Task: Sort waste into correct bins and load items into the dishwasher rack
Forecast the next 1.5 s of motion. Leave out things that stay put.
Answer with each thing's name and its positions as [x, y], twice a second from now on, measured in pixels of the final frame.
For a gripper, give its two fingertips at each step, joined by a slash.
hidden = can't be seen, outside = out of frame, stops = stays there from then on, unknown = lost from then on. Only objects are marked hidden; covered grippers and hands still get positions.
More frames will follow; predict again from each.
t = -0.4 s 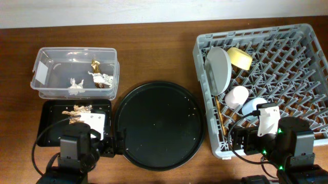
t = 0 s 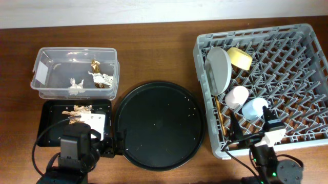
robot's left gripper: [98, 127]/[126, 130] [98, 128]/[126, 130] [92, 119]/[119, 120] [90, 117]/[118, 119]
robot's right gripper: [232, 113]/[262, 108] [224, 113]/[250, 109] stops

